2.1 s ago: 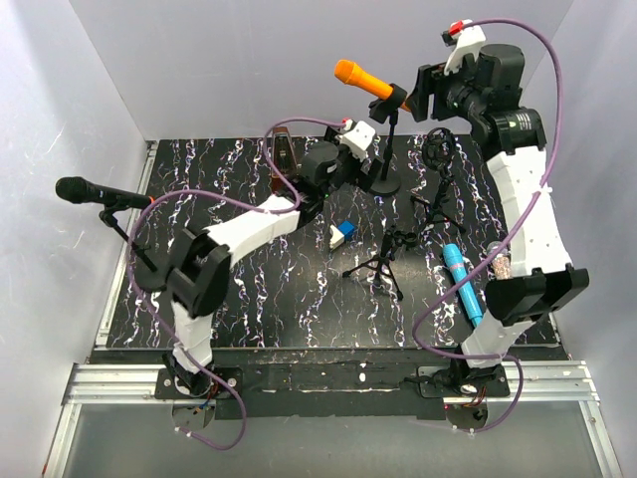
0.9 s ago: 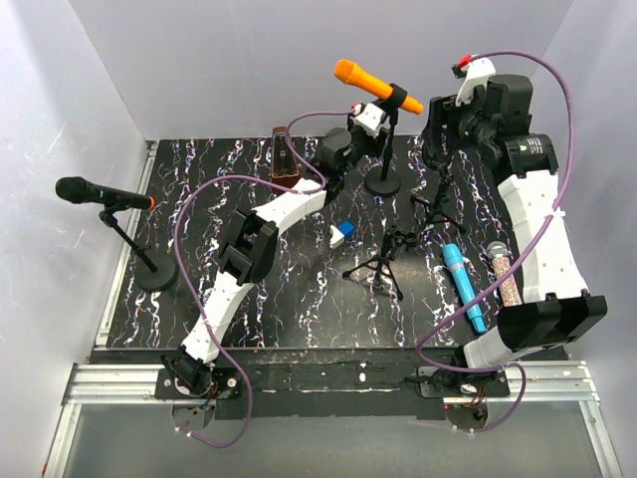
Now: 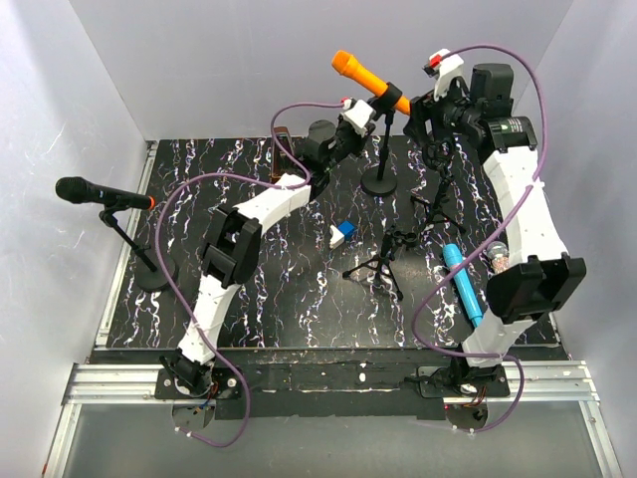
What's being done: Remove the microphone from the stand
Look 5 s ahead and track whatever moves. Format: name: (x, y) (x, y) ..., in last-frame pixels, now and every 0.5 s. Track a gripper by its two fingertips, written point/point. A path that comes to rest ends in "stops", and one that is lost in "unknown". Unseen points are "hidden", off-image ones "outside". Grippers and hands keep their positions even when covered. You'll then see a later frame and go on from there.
orange microphone: (372, 83) (373, 83) (364, 83) (358, 83) (352, 88) (286, 118) (265, 153) (279, 187) (273, 200) (273, 201) (285, 208)
black round-base microphone stand: (383, 146) (383, 146) (381, 147) (380, 150) (377, 155) (325, 191) (306, 227) (320, 257) (320, 268) (319, 270) (320, 276)
small blue and white block: (341, 234) (341, 234) (341, 234) (341, 234) (341, 234) (310, 267) (295, 282) stops
robot's left gripper: (373, 125)/(374, 126) (348, 113)/(367, 127) (320, 115)/(341, 135) (300, 133)/(323, 155) (287, 150)/(312, 171) (266, 180)/(292, 204) (248, 215)/(273, 245) (262, 230)/(282, 261) (261, 226)/(282, 258) (264, 216)/(285, 248) (271, 226)/(289, 260)
robot's right gripper: (405, 129)/(429, 114) (395, 112)/(415, 91) (392, 113)/(401, 102) (385, 119)/(393, 108) (378, 126)/(384, 118) (322, 132)/(327, 125) (300, 192)/(301, 183) (323, 218)/(324, 207) (308, 229)/(308, 218) (314, 228)/(314, 216) (325, 241)/(326, 221)

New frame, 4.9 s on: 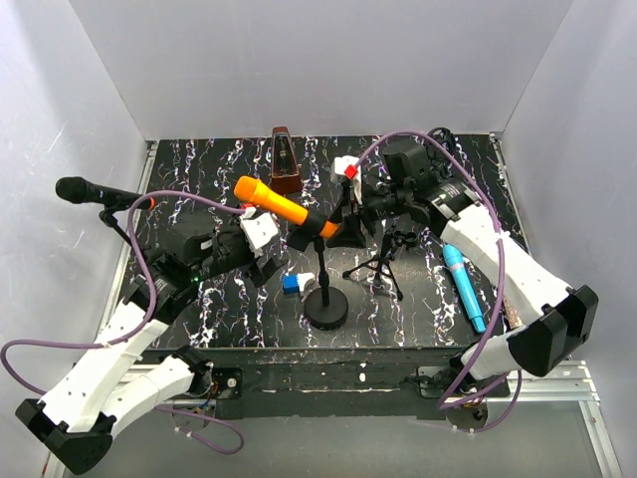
orange microphone: (285, 206) (289, 221) (283, 216) (297, 212) (317, 209) (320, 211) (322, 208) (320, 204) (317, 200) (311, 194) (309, 190)
black round-base microphone stand: (321, 274) (312, 287) (306, 281) (313, 277) (324, 273) (325, 273) (325, 271) (323, 269) (318, 265) (314, 259) (313, 255)
small blue and white block: (298, 283) (298, 283) (295, 278) (295, 276) (295, 276) (291, 276) (292, 276) (292, 274) (288, 270) (285, 266) (283, 264)
robot's left gripper: (270, 226)/(288, 260) (278, 223)/(296, 258) (270, 231)/(289, 267) (258, 245)/(278, 280) (282, 233)/(302, 267) (309, 220)/(326, 258) (321, 225)/(330, 250) (320, 222)/(328, 245) (318, 217)/(328, 239) (312, 212)/(324, 233) (309, 209)/(322, 229)
robot's right gripper: (325, 242)/(326, 223) (308, 231)/(308, 203) (276, 228)/(287, 202) (272, 222)/(275, 212) (315, 218)/(313, 208) (320, 222)/(316, 212) (322, 220)/(318, 209) (319, 215)/(316, 204) (315, 211)/(312, 200) (310, 203)/(307, 194) (289, 194)/(289, 180)

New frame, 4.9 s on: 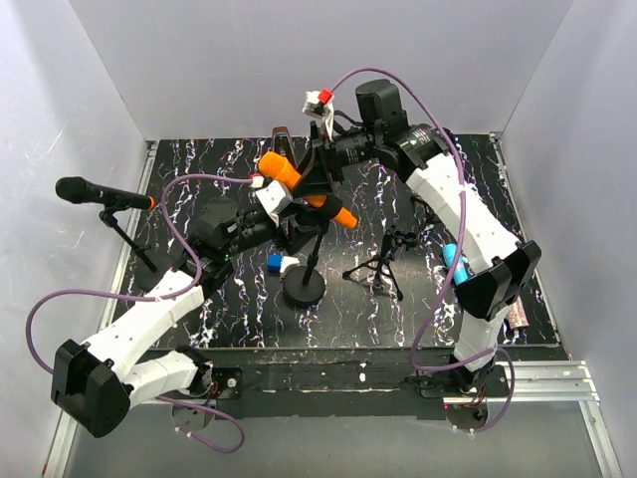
orange microphone: (307, 189) (321, 193) (328, 193) (327, 190) (318, 152) (342, 122) (380, 117) (399, 130) (424, 151) (448, 188) (473, 225)
black round-base microphone stand: (313, 255) (319, 259) (322, 260) (320, 253) (317, 245) (316, 243) (316, 245) (315, 248) (317, 240) (321, 241) (326, 243)
robot's left gripper: (309, 208)/(322, 228) (307, 209)/(321, 231) (315, 206)/(326, 231) (324, 215)/(328, 222) (320, 208)/(326, 221) (308, 194)/(325, 228) (291, 177)/(309, 219) (303, 190)/(314, 233) (336, 189)/(341, 213) (352, 186)/(358, 198) (332, 193)/(339, 209)
robot's right gripper: (290, 192)/(290, 180) (291, 196)/(290, 187) (313, 201)/(309, 191) (313, 196)/(309, 186) (303, 156)/(299, 144) (322, 114)/(326, 102) (369, 106)/(376, 96) (384, 121)/(392, 110) (409, 142)/(420, 132) (430, 165)/(442, 157) (461, 193)/(474, 190)

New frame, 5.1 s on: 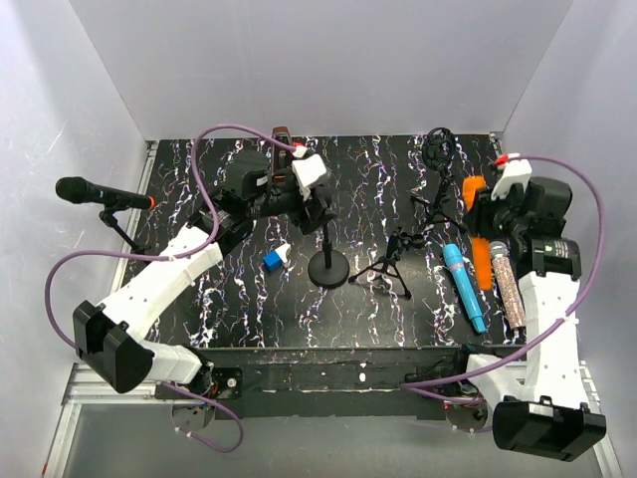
orange microphone: (478, 232) (480, 264) (479, 270) stops
black round-base microphone stand: (326, 243) (326, 243) (326, 241) (326, 241) (326, 241) (326, 241) (326, 241) (327, 240) (335, 230) (335, 226) (331, 221)
light blue microphone: (463, 287) (463, 287) (461, 287) (456, 289) (451, 289) (445, 291) (437, 294) (432, 296) (434, 295) (439, 294) (442, 293)
robot's left gripper: (325, 187)/(338, 214) (314, 178)/(335, 213) (312, 172)/(332, 209) (312, 172)/(332, 208) (296, 172)/(319, 208) (283, 189)/(305, 226) (279, 204)/(299, 240) (278, 210)/(300, 245) (307, 222)/(326, 245) (336, 229)/(343, 240) (333, 226)/(339, 232)
robot's right gripper: (466, 216)/(479, 214) (467, 252)/(478, 249) (468, 260)/(479, 258) (469, 257)/(487, 254) (453, 214)/(474, 204) (353, 209)/(360, 185) (316, 219)/(316, 194) (310, 213)/(315, 198) (338, 185)/(343, 177) (337, 179)/(341, 172) (338, 167)/(349, 166)

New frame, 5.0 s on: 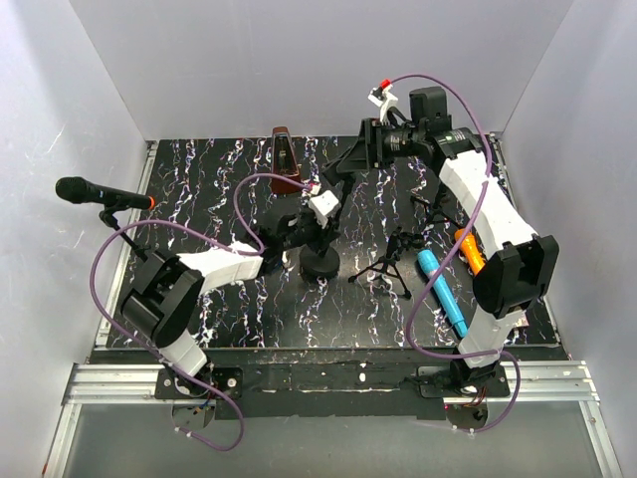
black round-base microphone stand: (331, 221) (325, 222) (324, 224) (319, 212) (326, 209) (323, 211) (320, 207) (323, 207) (323, 205) (323, 200) (326, 194)
robot's left gripper: (336, 227)/(341, 233) (325, 228)/(331, 234) (330, 236)/(335, 241) (319, 223)/(326, 227) (302, 200)/(326, 215) (334, 221)/(338, 227) (319, 208)/(327, 211) (324, 212)/(333, 219) (329, 205)/(336, 208) (312, 196)/(334, 205) (333, 209)/(338, 213)
robot's right gripper: (338, 168)/(348, 166) (336, 170)/(349, 172) (326, 187)/(335, 187) (319, 181)/(325, 180) (320, 175)/(326, 175) (316, 177)/(319, 177) (320, 169)/(328, 172) (324, 170)/(328, 172) (326, 165)/(333, 167) (326, 161)/(335, 162) (320, 164)/(326, 164)

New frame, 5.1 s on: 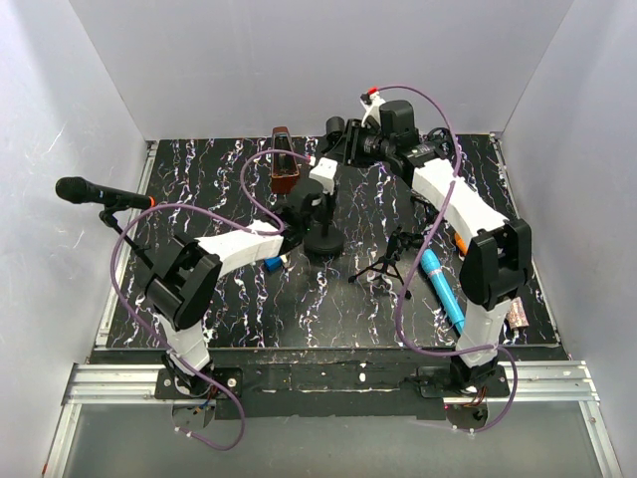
black round-base microphone stand: (327, 193) (328, 196) (326, 203) (325, 211) (326, 214) (334, 214) (355, 189) (364, 185) stops
robot's left gripper: (327, 202)/(334, 204) (305, 199)/(329, 211) (307, 121)/(326, 144) (303, 152)/(321, 164) (299, 164)/(317, 176) (298, 181)/(318, 197) (275, 179)/(295, 204) (237, 209)/(256, 237) (171, 230)/(194, 244) (83, 241)/(118, 236) (105, 220)/(124, 214)
robot's right gripper: (326, 159)/(335, 160) (321, 164)/(328, 162) (320, 183)/(325, 177) (323, 196)/(328, 189) (324, 205)/(329, 198) (328, 198)/(334, 192) (350, 168)/(359, 163) (361, 165)/(382, 160) (364, 193)/(385, 189) (366, 190)/(384, 184) (356, 193)/(373, 186)

